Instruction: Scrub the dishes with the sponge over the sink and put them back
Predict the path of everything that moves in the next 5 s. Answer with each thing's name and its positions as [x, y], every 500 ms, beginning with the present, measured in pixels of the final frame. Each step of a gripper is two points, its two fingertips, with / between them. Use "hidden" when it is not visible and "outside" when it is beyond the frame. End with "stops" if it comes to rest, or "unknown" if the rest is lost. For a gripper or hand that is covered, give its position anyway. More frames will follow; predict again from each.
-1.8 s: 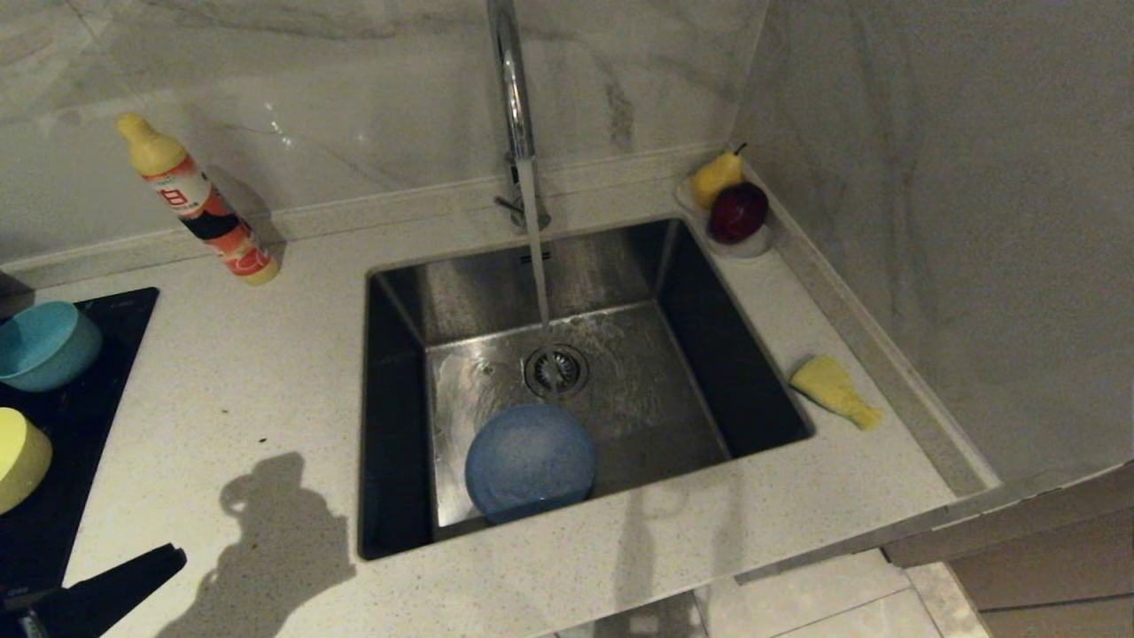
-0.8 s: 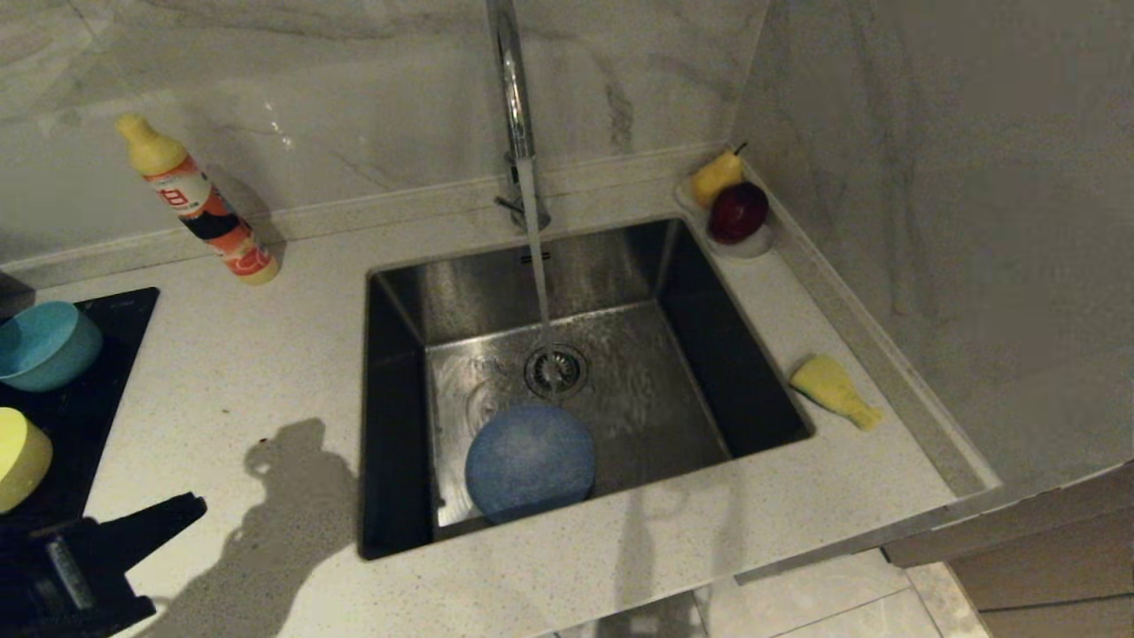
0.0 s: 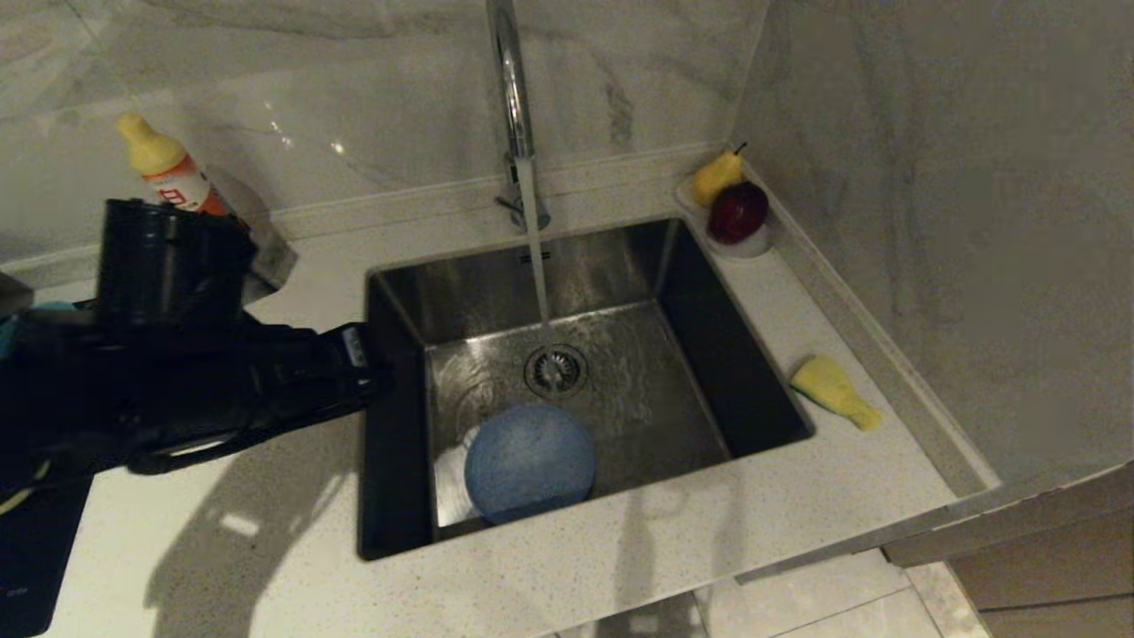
robot's left gripper: [382, 368]/[384, 368] [466, 359]/[467, 359] [464, 382]/[465, 381] [455, 399]/[467, 399] [437, 403]/[478, 402] [437, 410]/[487, 408] [438, 415]/[492, 413] [441, 414]/[493, 410] [445, 411]/[497, 407] [453, 418]/[505, 415] [454, 419]/[506, 415]

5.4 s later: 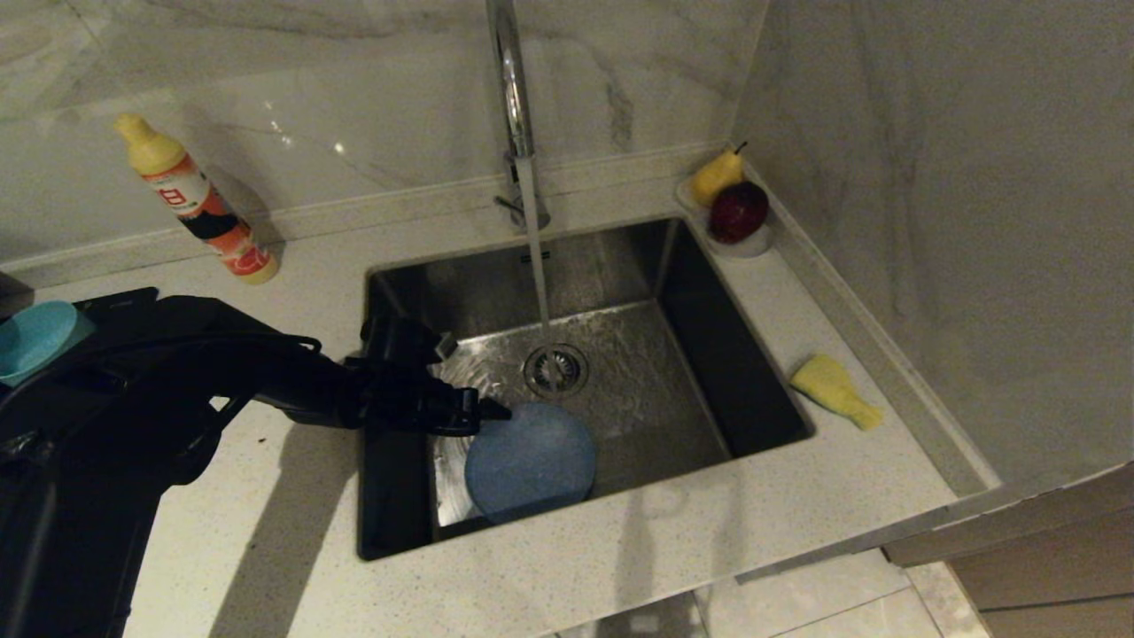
robot's left gripper: [455, 418]/[506, 414] [455, 413]/[507, 410] [455, 409]/[507, 404] [458, 408]/[509, 404] [462, 414]/[513, 410] [464, 417]/[515, 413] [475, 421]/[525, 418] [484, 423]/[534, 421] stops

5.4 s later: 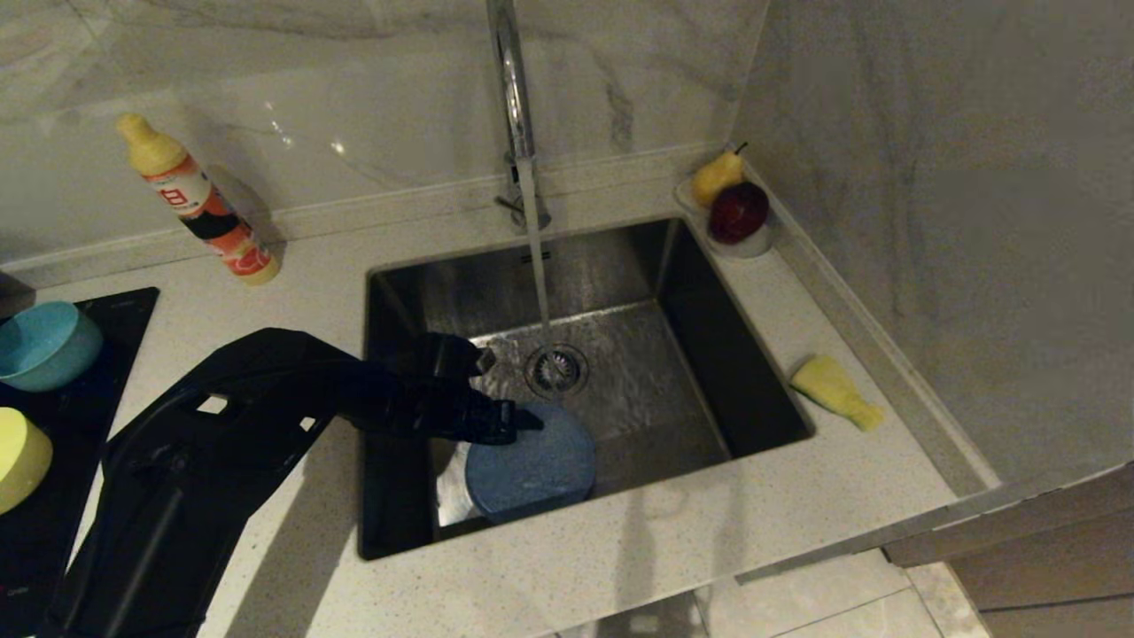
blue plate: [530, 464] [530, 463] [540, 461] [551, 459] [559, 457] [566, 454] [564, 443] [555, 411] [549, 375] [527, 345] [503, 323]
robot's left gripper: [487, 429]/[538, 428] [487, 432]/[538, 431] [497, 436]/[525, 435] [511, 437]/[512, 437] [511, 435]/[512, 435] [511, 432]/[512, 432] [510, 424]/[511, 424] [499, 387]/[499, 387] [487, 355]/[488, 355] [466, 327]/[467, 327] [439, 307]/[441, 307]

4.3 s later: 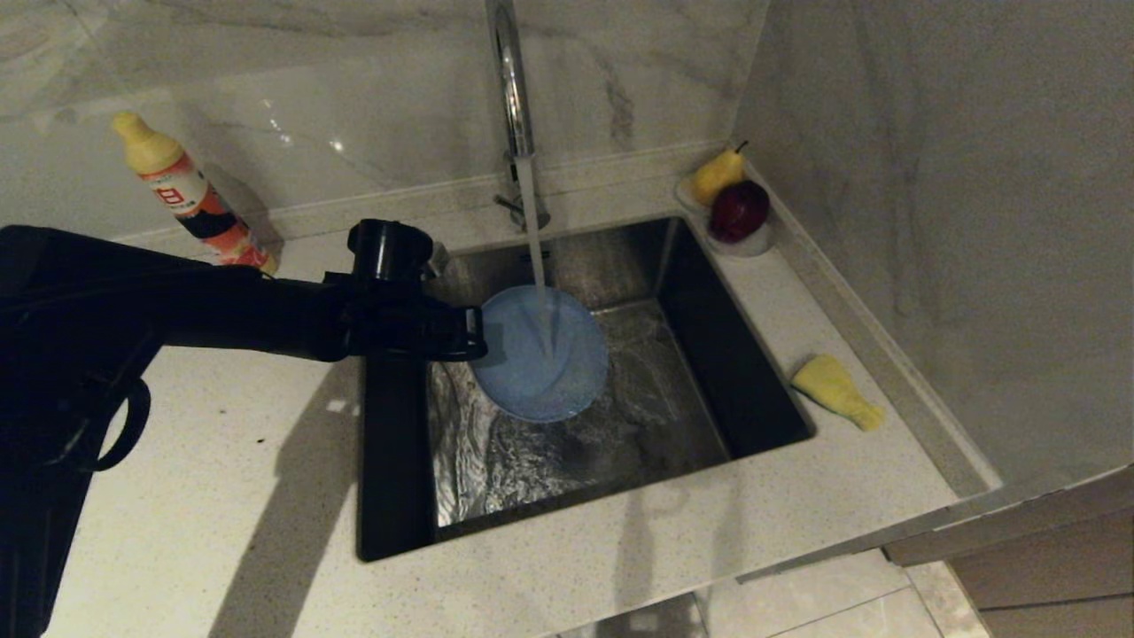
blue plate: [539, 354] [506, 327] [498, 315] [445, 307] [395, 291] [382, 286] [370, 301] [327, 291] [273, 329] [218, 369] [198, 376]
robot's left gripper: [475, 336]/[476, 336] [439, 310]/[440, 309] [424, 299]/[425, 299] [365, 289]/[366, 289] [317, 262]/[319, 263] [302, 253]/[303, 254] [291, 274]/[292, 275] [238, 291]/[239, 290] [122, 353]/[123, 352] [112, 411]/[113, 410] [113, 421]/[114, 420]

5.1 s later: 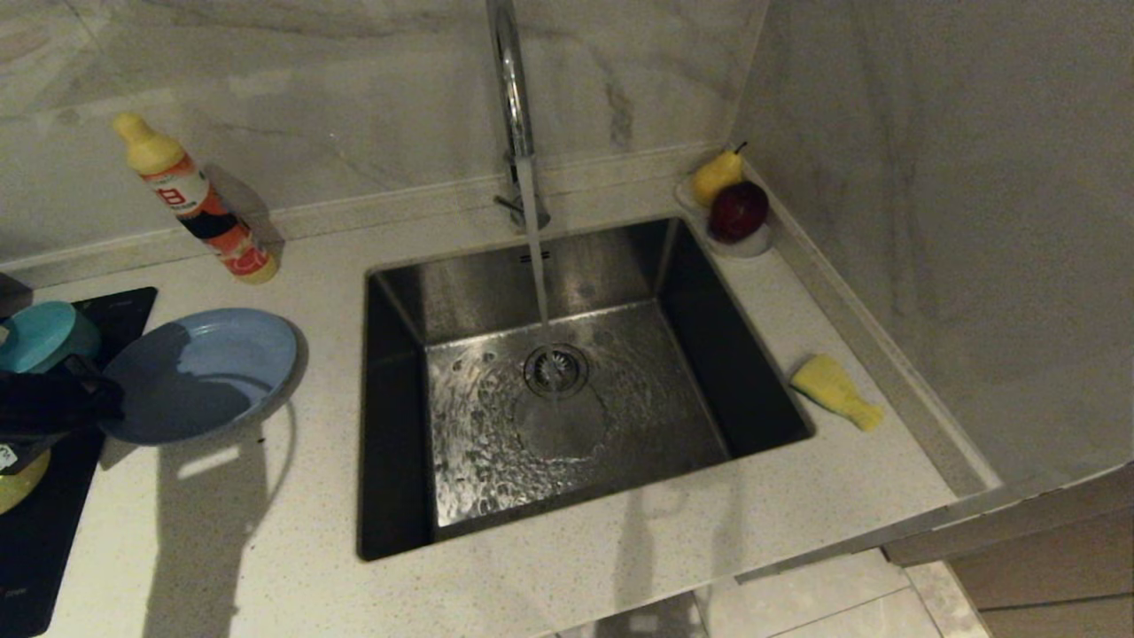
robot's left gripper: [110, 423]/[114, 419] [72, 425]/[127, 384] [125, 354]/[155, 328] [275, 275]/[276, 274] [410, 261]/[411, 260] [462, 267]/[463, 266] [475, 250]/[475, 250] [484, 241]/[485, 240] [491, 235]/[492, 234] [496, 221]/[496, 221] [499, 212]/[499, 212]

